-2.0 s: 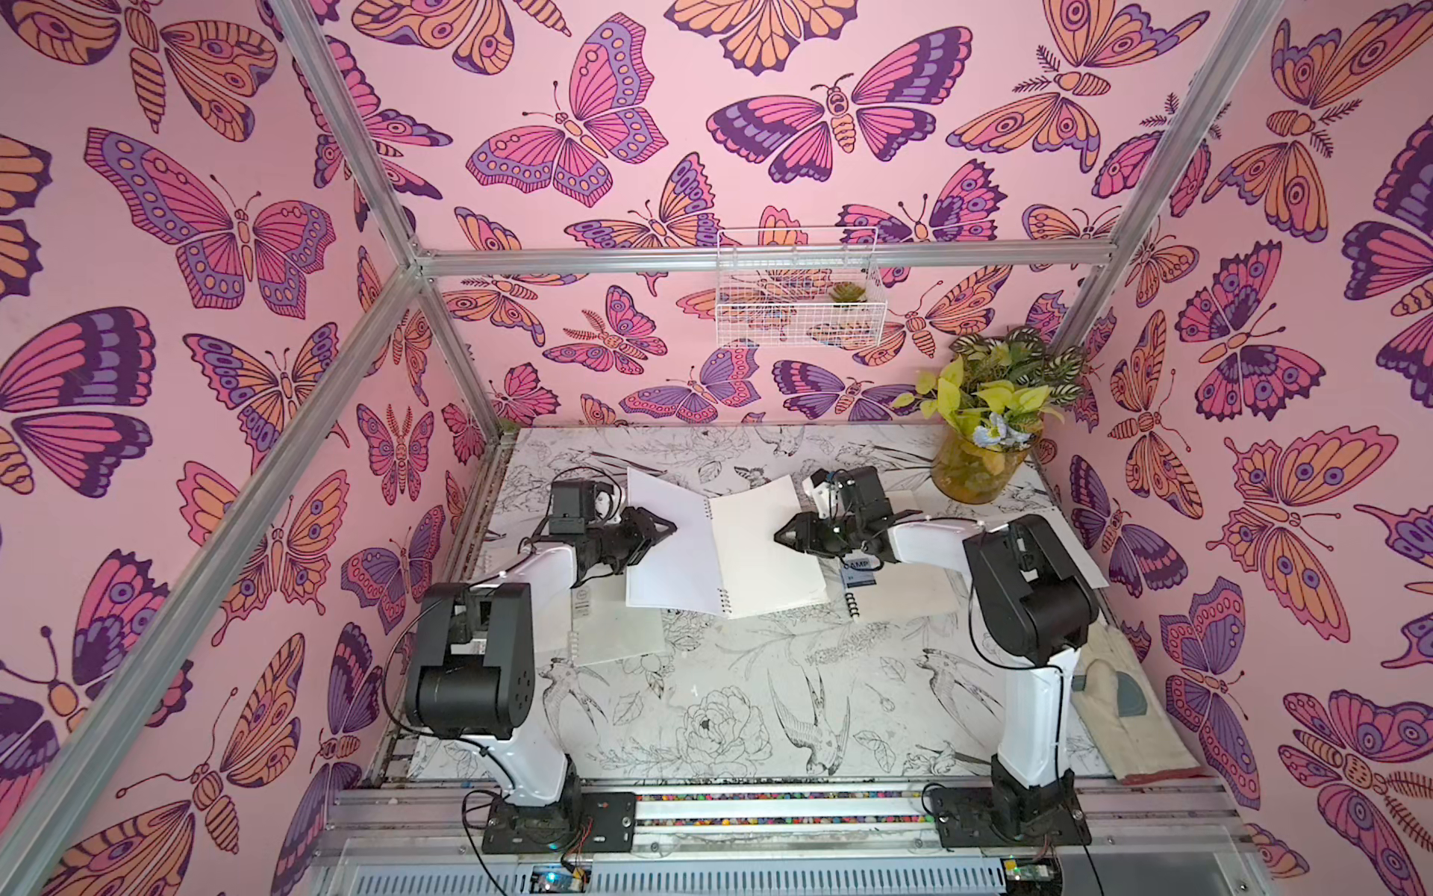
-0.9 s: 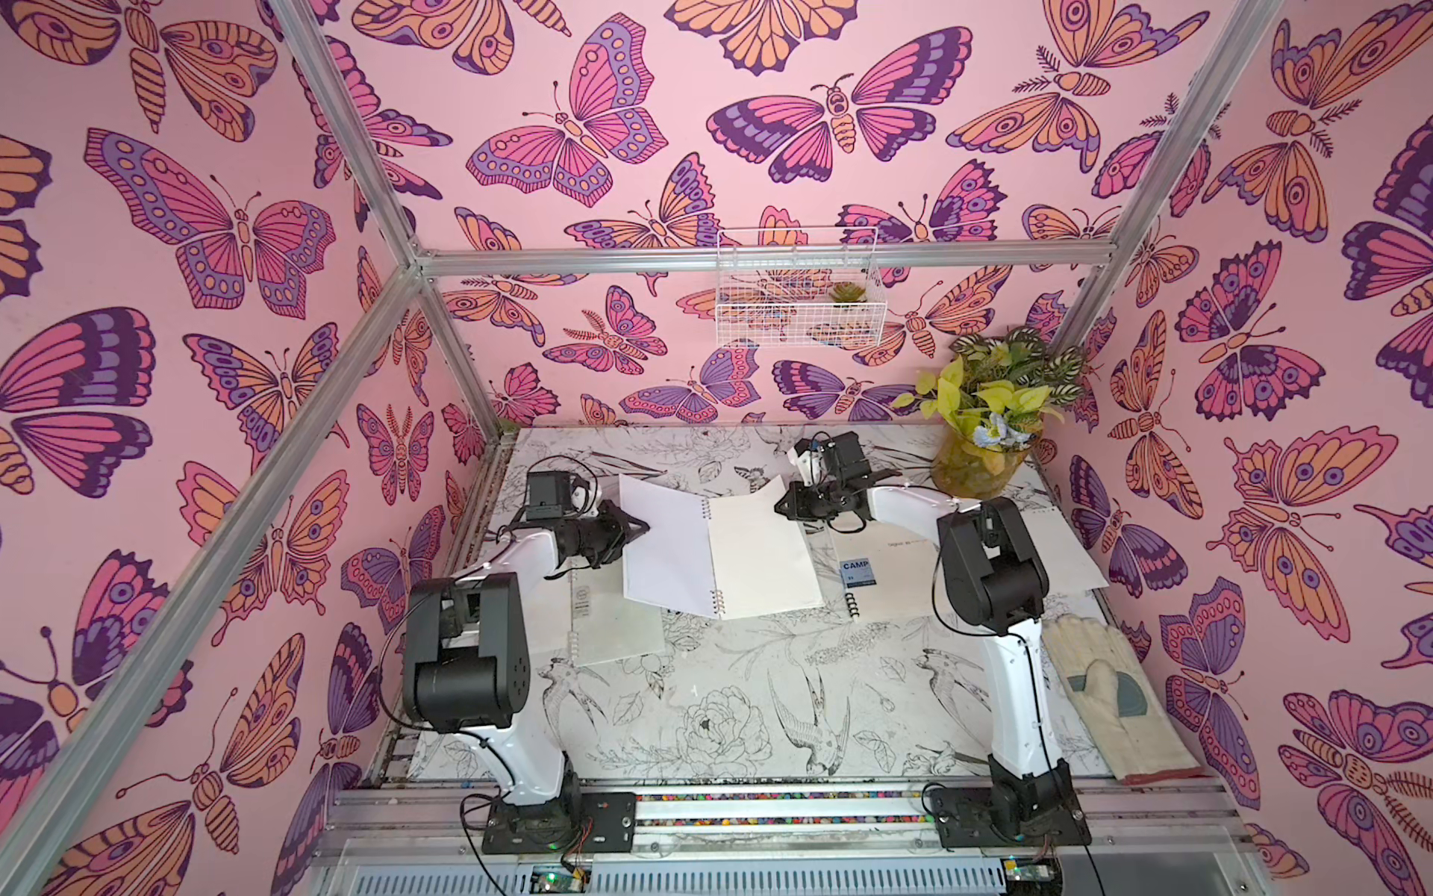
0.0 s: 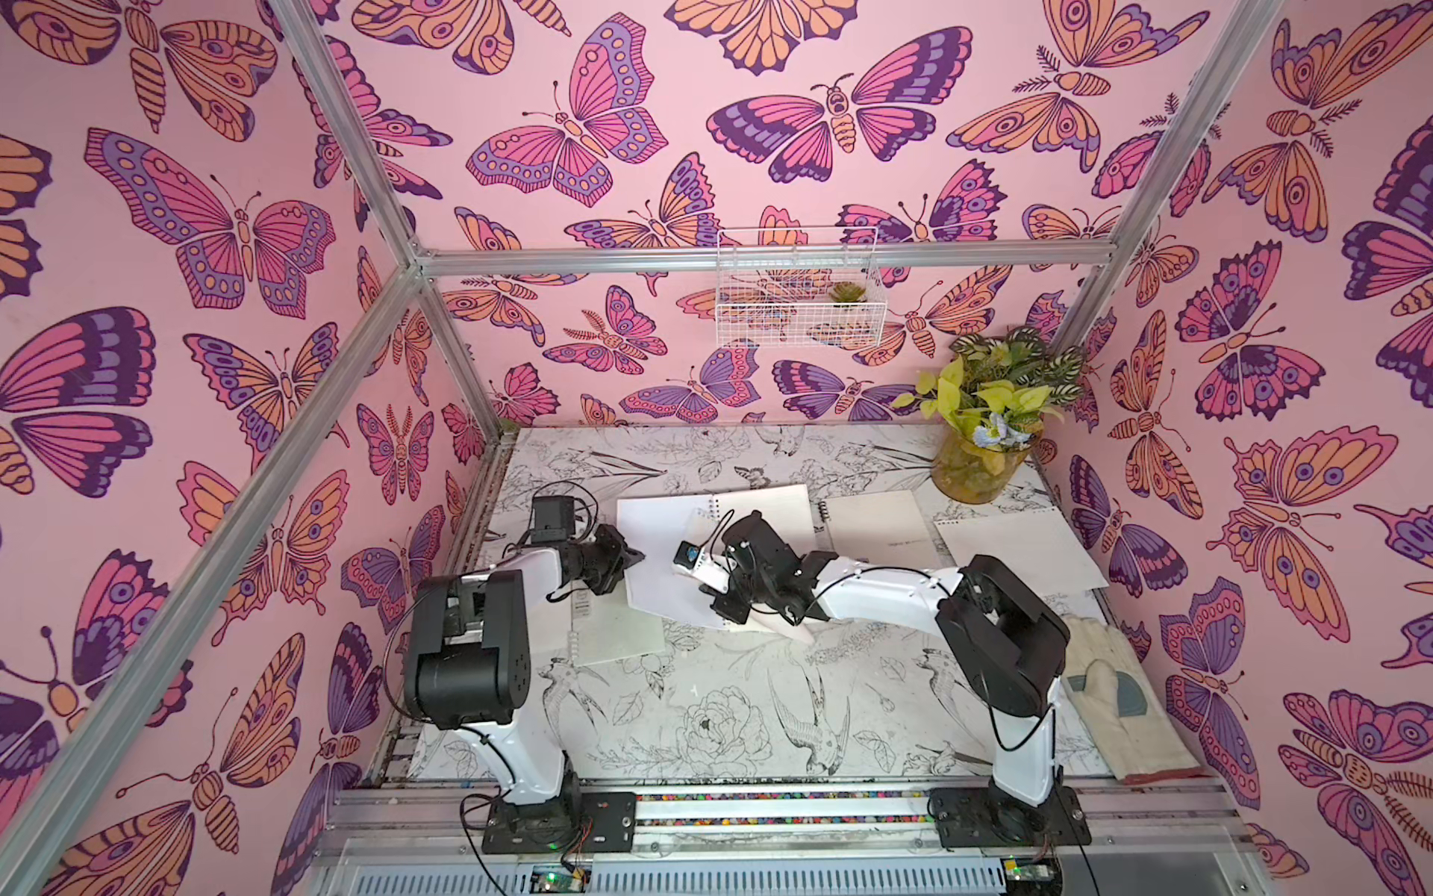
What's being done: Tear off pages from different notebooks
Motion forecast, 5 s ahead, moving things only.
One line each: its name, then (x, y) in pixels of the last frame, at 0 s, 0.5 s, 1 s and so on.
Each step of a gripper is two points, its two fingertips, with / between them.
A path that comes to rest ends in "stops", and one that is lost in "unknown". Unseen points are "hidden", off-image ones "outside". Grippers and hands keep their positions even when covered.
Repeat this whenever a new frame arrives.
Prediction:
pale pink spiral notebook: (716, 556) (705, 551) (703, 542) (701, 504) stops
cream notebook with blue label: (887, 556) (887, 556) (887, 556) (887, 556) (887, 556) (887, 556) (887, 555) (882, 551) (849, 536) (824, 522) (822, 522)
large cream notebook page: (750, 587) (716, 612) (761, 634) (976, 556) (985, 569) stops
robot's left gripper: (642, 556)/(642, 555) (635, 547)/(636, 546) (632, 539)/(632, 539) (639, 461)/(639, 460) (699, 477)/(722, 473) (678, 482)/(727, 471) (570, 539)/(616, 508) (552, 555)/(595, 520) (547, 561)/(590, 525) (547, 575)/(590, 541) (569, 598)/(610, 565)
robot's right gripper: (701, 589)/(701, 589) (695, 653)/(695, 652) (771, 592)/(771, 591) (992, 504)/(992, 504) (1050, 518)/(1064, 527) (1017, 509)/(1050, 529) (828, 576)/(854, 577) (836, 603)/(863, 601) (794, 579)/(801, 578) (772, 561)/(791, 558) (676, 606)/(695, 598)

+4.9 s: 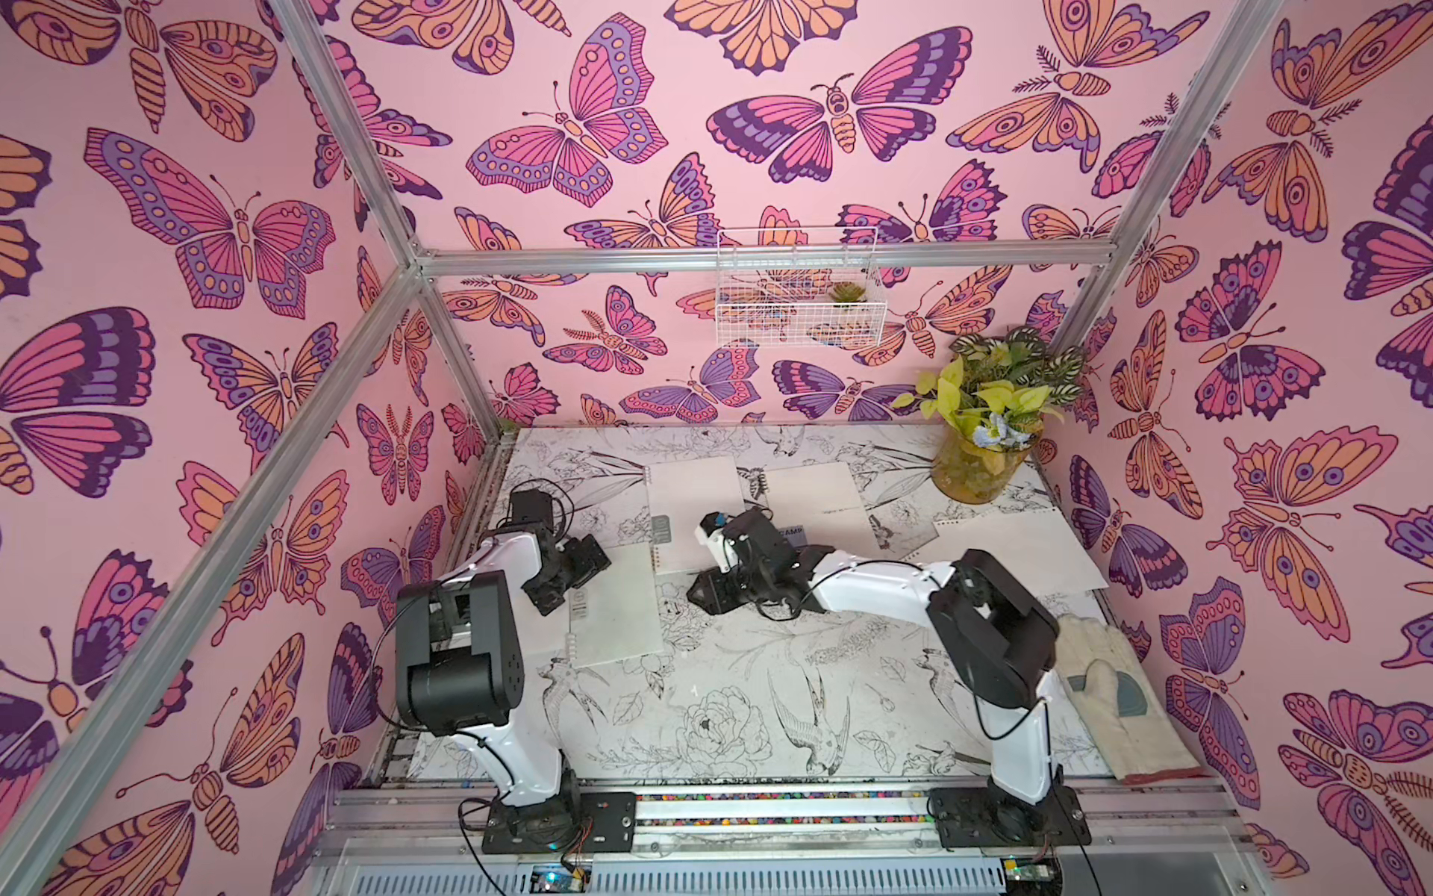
pale green spiral notebook: (616, 603) (633, 616) (696, 651) (744, 627) (757, 623) (753, 625) (737, 633) (731, 638) (744, 631) (759, 620) (759, 620)
cream lined notebook page: hidden hidden hidden hidden (761, 627) (757, 629) (741, 635) (737, 638) (764, 628) (802, 603) (802, 602)
robot's left gripper: (566, 599)/(607, 566) (588, 614)/(627, 582) (649, 651)/(691, 626) (705, 614)/(745, 593) (712, 618)/(749, 590) (677, 600)/(706, 565) (671, 578)/(696, 546) (659, 587)/(679, 556) (673, 552)/(686, 532) (663, 569)/(682, 543) (644, 610)/(669, 581)
robot's right gripper: (688, 596)/(707, 588) (661, 622)/(677, 615) (727, 671)/(743, 664) (774, 633)/(791, 629) (751, 620)/(765, 618) (715, 607)/(729, 600) (673, 632)/(684, 618) (674, 650)/(683, 629) (671, 631)/(685, 613) (681, 619)/(695, 607) (757, 589)/(780, 580)

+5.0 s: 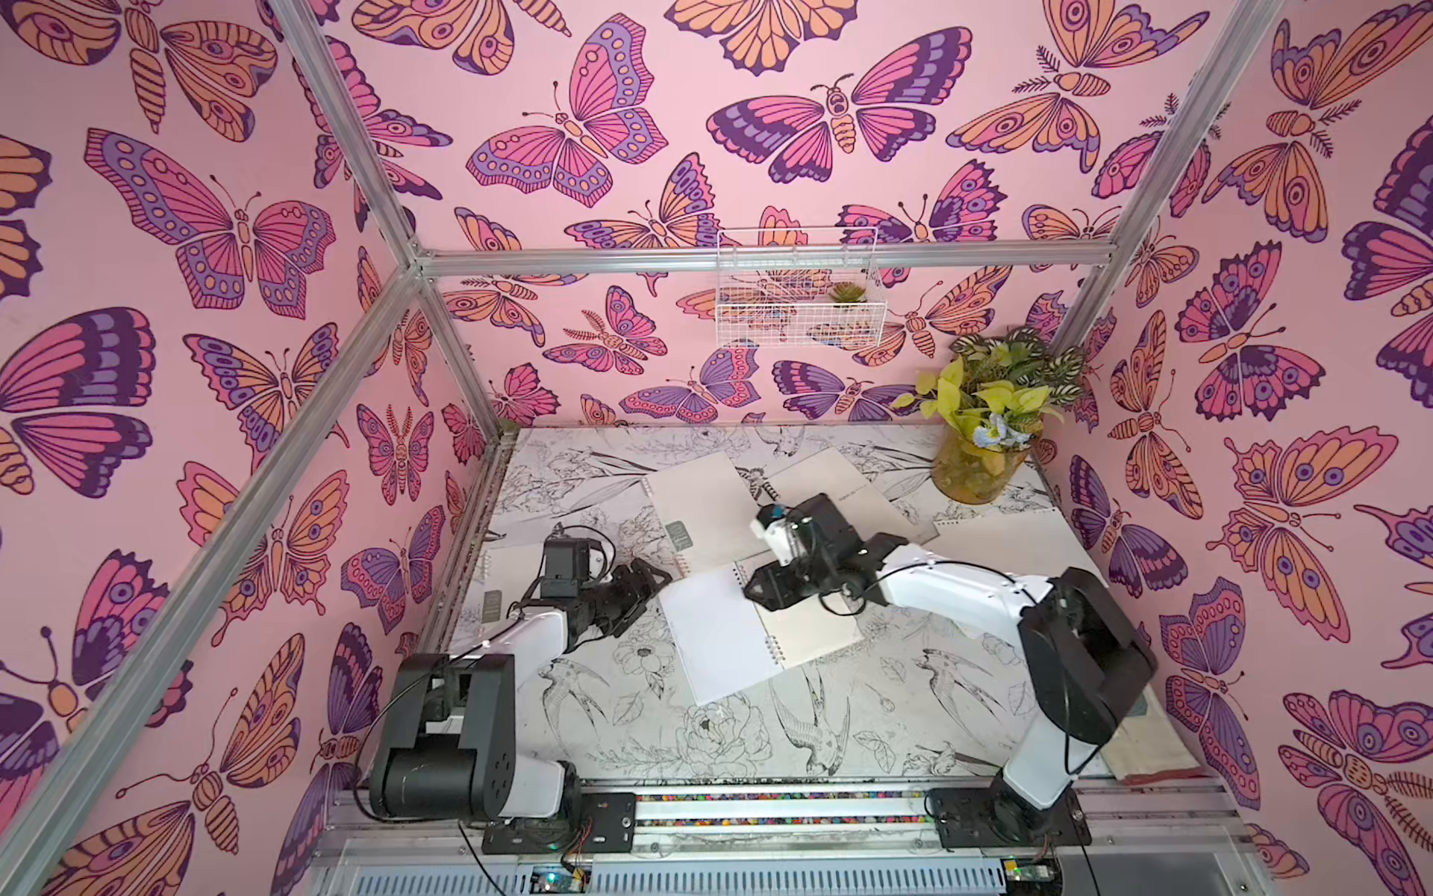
large cream notebook page: (985, 564) (985, 564) (987, 562) (992, 557) (997, 552) (1003, 547) (1008, 542) (1005, 523) (994, 492) (983, 470) (983, 469)
cream lined notebook page: (802, 603) (803, 601) (801, 602) (794, 607) (787, 612) (783, 613) (779, 613) (775, 613) (773, 612) (767, 608) (752, 599)
robot's left gripper: (645, 606)/(669, 578) (660, 600)/(682, 576) (679, 592)/(693, 567) (670, 570)/(674, 564) (659, 570)/(659, 569) stops
robot's right gripper: (745, 594)/(767, 584) (840, 598)/(867, 599) (823, 615)/(849, 615) (813, 632)/(839, 625) (829, 662)/(828, 617) (828, 647)/(820, 612) (830, 652)/(817, 612) (826, 655)/(814, 623) (798, 642)/(796, 632) (753, 606)/(753, 605) (733, 576)/(733, 576)

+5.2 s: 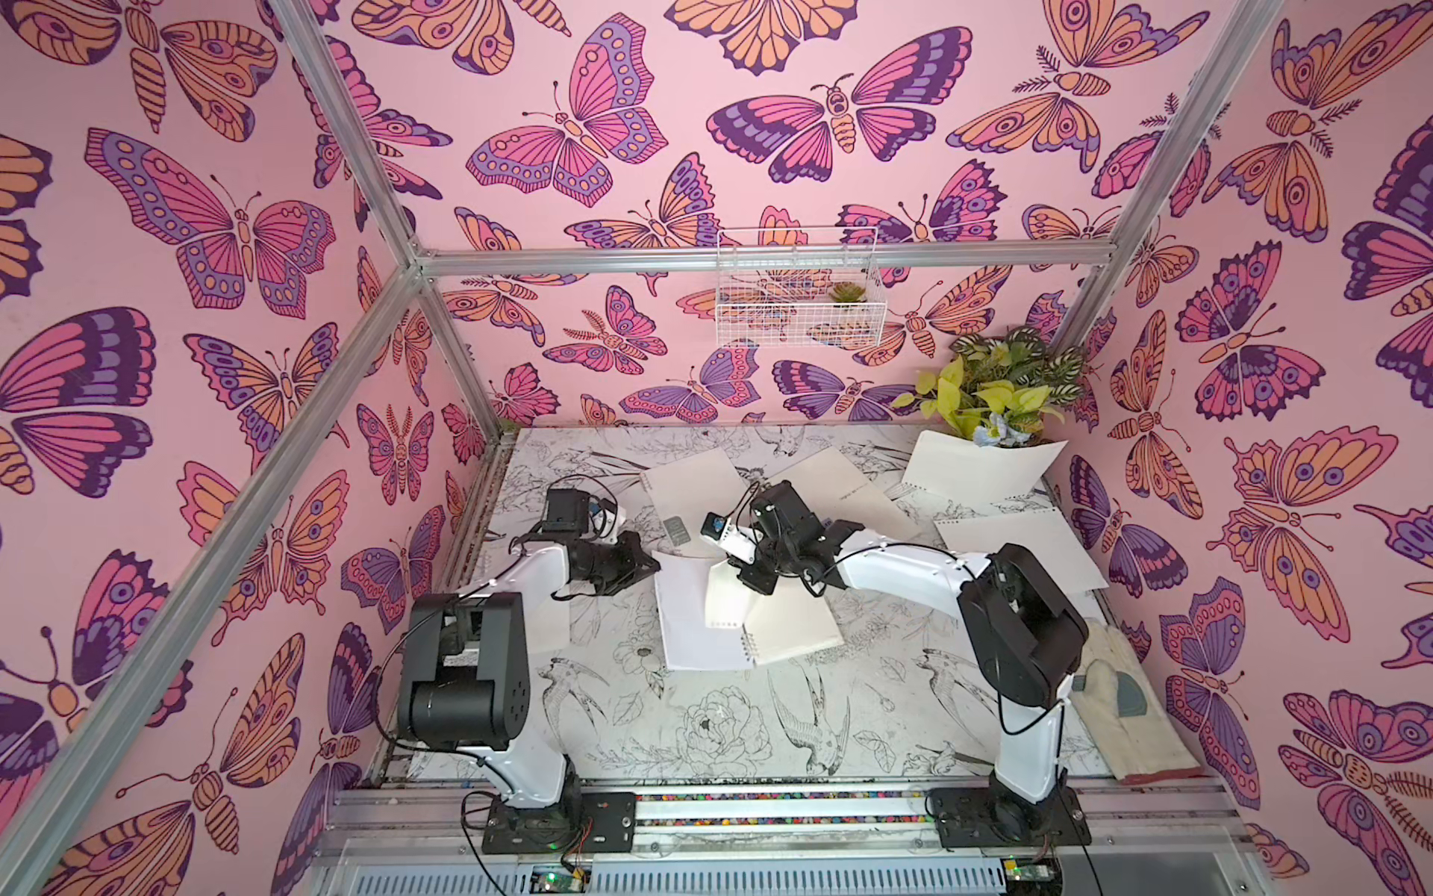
pale green spiral notebook: (746, 609) (747, 599) (753, 568) (759, 562) (765, 560) (759, 584) (752, 600) stops
cream lined notebook page: (746, 596) (724, 532) (714, 496) (700, 503) (698, 504) (722, 517) (754, 552) (778, 577) (786, 582) stops
robot's right gripper: (731, 562)/(731, 561) (718, 491)/(718, 490) (698, 465)/(699, 464) (661, 487)/(661, 487) (675, 466)/(675, 466) (706, 498)/(706, 498) (756, 549)/(757, 548) (793, 575)/(818, 579) (798, 547)/(830, 559) (781, 538)/(809, 541) (774, 549)/(792, 548)

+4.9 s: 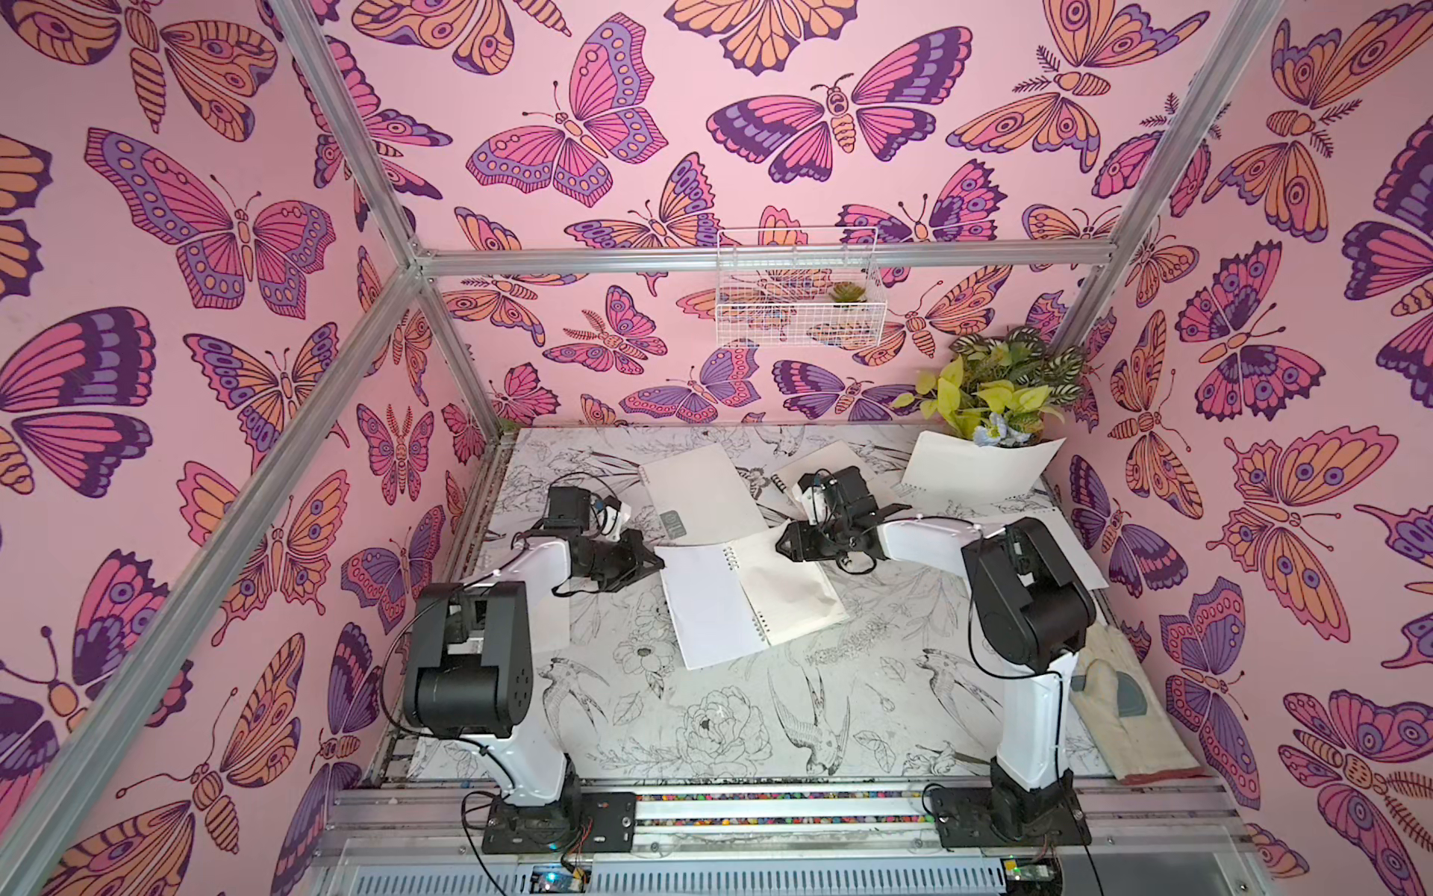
pale green spiral notebook: (752, 598) (748, 601) (737, 613) (721, 641) (727, 654) (740, 651) (738, 639) (727, 628) (714, 617) (701, 607) (696, 600)
cream lined notebook page: (786, 585) (768, 604) (757, 629) (766, 655) (777, 662) (792, 652) (789, 632) (795, 625) (804, 622) (813, 619) (905, 553)
robot's left gripper: (663, 564)/(663, 564) (664, 563)/(665, 563) (660, 560)/(660, 559) (641, 573)/(641, 572) (610, 574)/(610, 573) (612, 569)/(614, 564) (640, 581)/(663, 555) (655, 603)/(674, 578) (668, 578)/(670, 574) (641, 580)/(641, 579) (625, 565)/(626, 564)
robot's right gripper: (776, 548)/(795, 547) (769, 548)/(770, 548) (732, 594)/(732, 593) (748, 624)/(748, 623) (767, 611)/(767, 610) (780, 596)/(780, 596) (768, 579)/(768, 578) (773, 561)/(773, 561) (770, 572)/(771, 572) (774, 586)/(774, 586) (919, 515)/(919, 515)

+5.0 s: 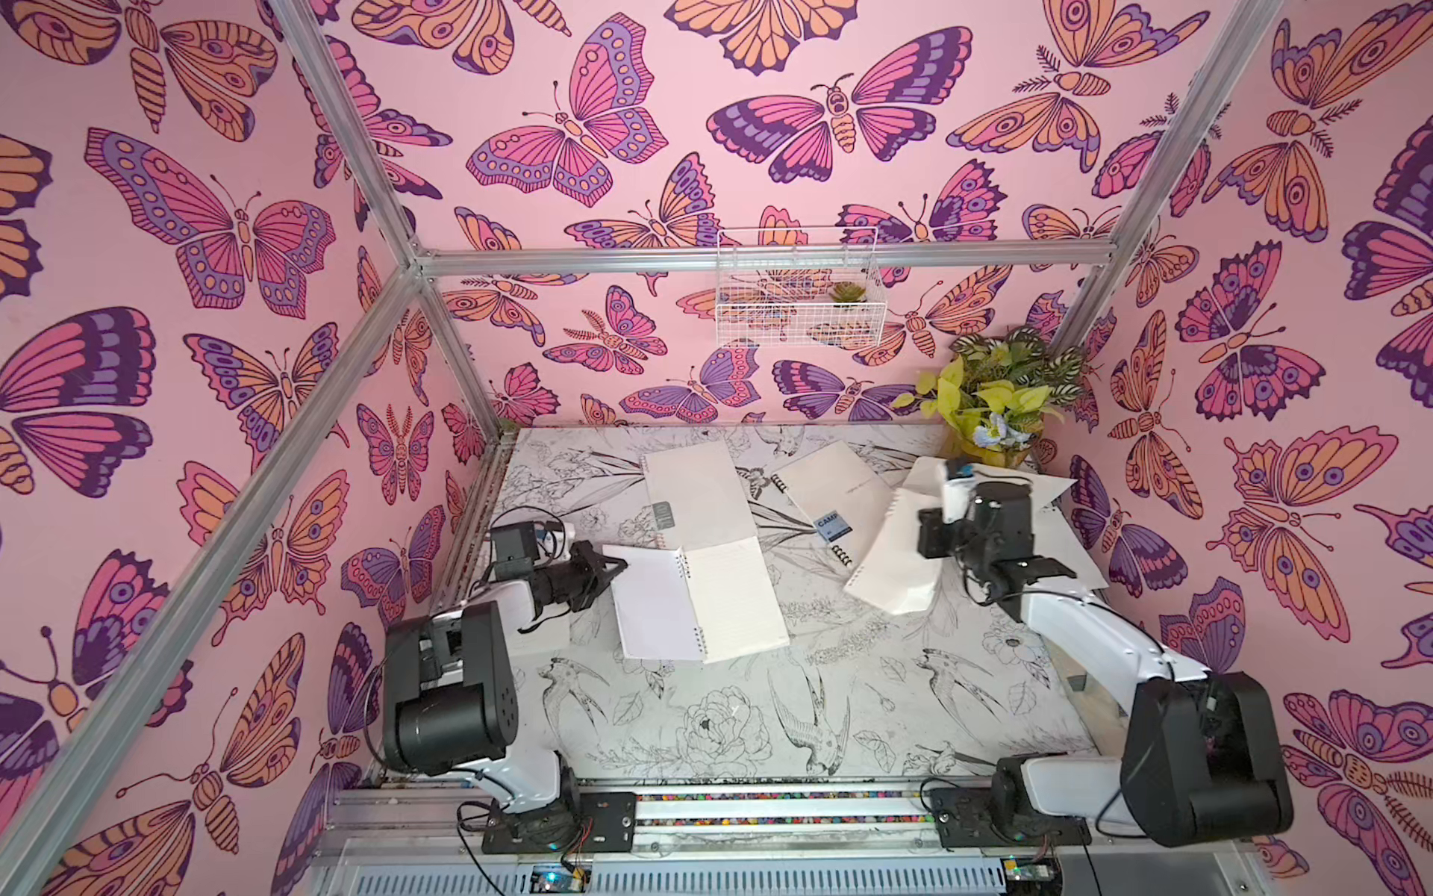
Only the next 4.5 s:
pale green spiral notebook: (696, 600) (691, 600) (690, 600) (695, 604) (711, 605) (720, 606) (723, 607) (727, 607) (760, 586) (772, 577)
large cream notebook page: (985, 486) (982, 496) (967, 526) (964, 536) stops
cream lined notebook page: (905, 553) (950, 573) (961, 582) stops
robot's left gripper: (625, 565)/(626, 564) (619, 558)/(620, 557) (619, 560)/(619, 559) (617, 563)/(617, 562) (667, 547)/(684, 540) (599, 561)/(645, 532) (478, 609)/(504, 581) (488, 605)/(517, 578) (517, 630)/(550, 605) (464, 639)/(503, 604)
robot's right gripper: (919, 515)/(919, 515) (1009, 542)/(1020, 551) (986, 503)/(1020, 519) (947, 544)/(971, 558) (924, 517)/(946, 528) (841, 528)/(864, 523) (688, 631)/(705, 607) (666, 642)/(685, 613) (719, 616)/(739, 593) (747, 609)/(769, 586)

